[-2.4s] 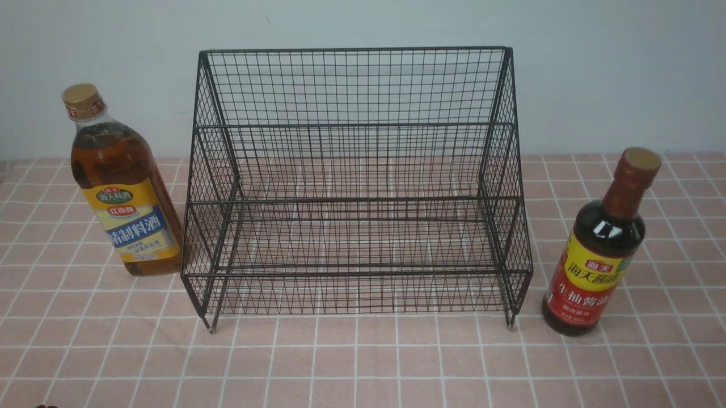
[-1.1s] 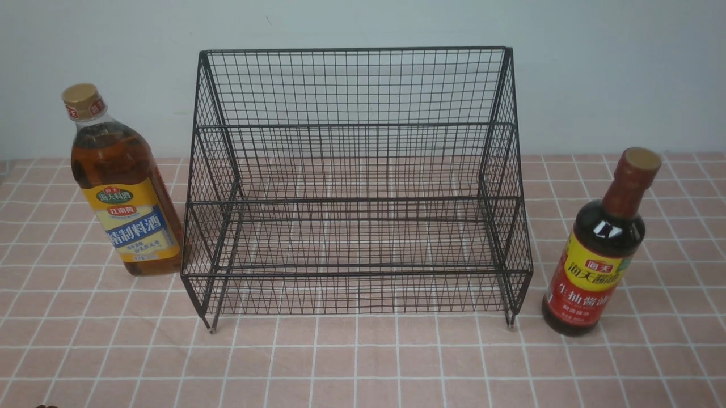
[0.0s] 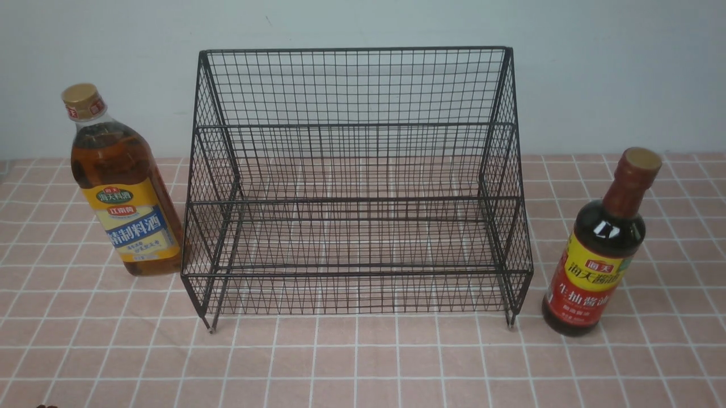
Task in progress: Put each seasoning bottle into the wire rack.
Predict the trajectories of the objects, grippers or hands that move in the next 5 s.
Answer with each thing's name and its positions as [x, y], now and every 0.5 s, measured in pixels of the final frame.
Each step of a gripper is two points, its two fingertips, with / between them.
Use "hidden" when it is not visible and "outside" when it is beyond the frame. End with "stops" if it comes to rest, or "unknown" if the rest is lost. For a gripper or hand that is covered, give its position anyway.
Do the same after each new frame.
dark soy sauce bottle: [597, 249] [597, 249] [597, 249] [625, 175] [568, 80] [477, 75] [434, 122] [432, 157] [430, 169] stops
robot's right gripper: outside [635, 101]/[677, 99] [577, 168]/[612, 161] [603, 116]/[630, 108] outside outside [390, 19]/[410, 10] [393, 74]/[412, 65] [403, 34]/[435, 28] outside outside

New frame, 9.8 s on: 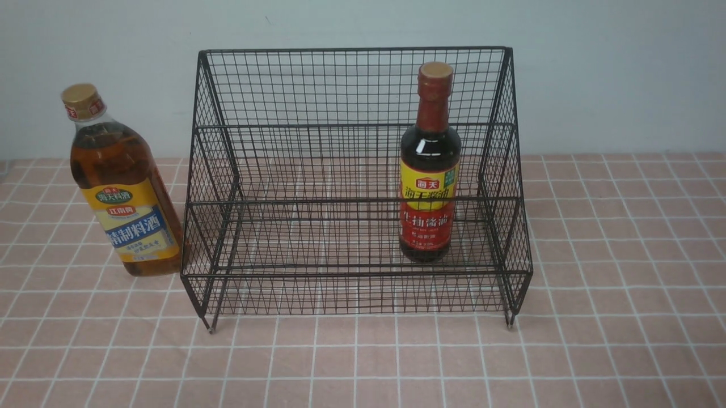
amber cooking wine bottle: [123, 187] [123, 187] [123, 187] [120, 187] [103, 168] [50, 29] [116, 16] [212, 35] [263, 76] [279, 119] [280, 120]
robot's left gripper: outside [3, 72]/[63, 60] [59, 73]/[122, 71] [74, 107]/[123, 105] [66, 69]/[100, 68] outside outside outside [276, 11]/[303, 16] [281, 33]/[306, 38] outside

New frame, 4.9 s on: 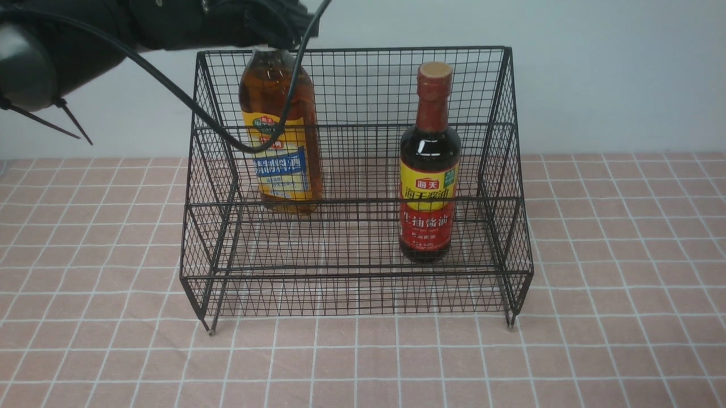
robot's left gripper: [273, 7]/[308, 13] outside [254, 109]/[254, 109] [277, 134]/[277, 134] [272, 120]/[272, 120] [274, 112]/[274, 112] [274, 107]/[274, 107] [277, 109]/[277, 109] [182, 82]/[182, 82] [8, 181]/[8, 181] outside

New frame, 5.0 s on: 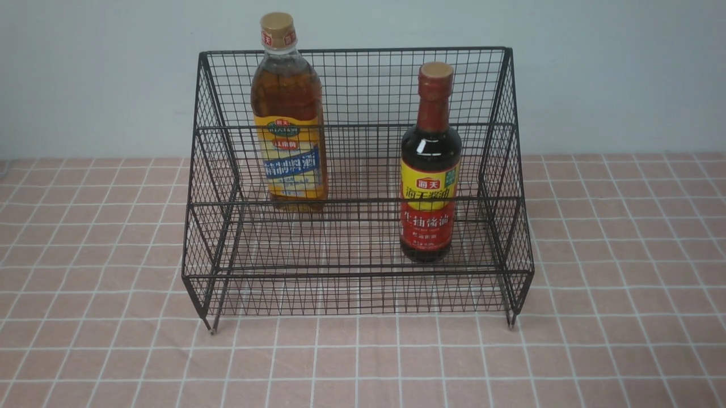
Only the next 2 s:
robot's left gripper: outside [8, 386]/[8, 386] outside stops

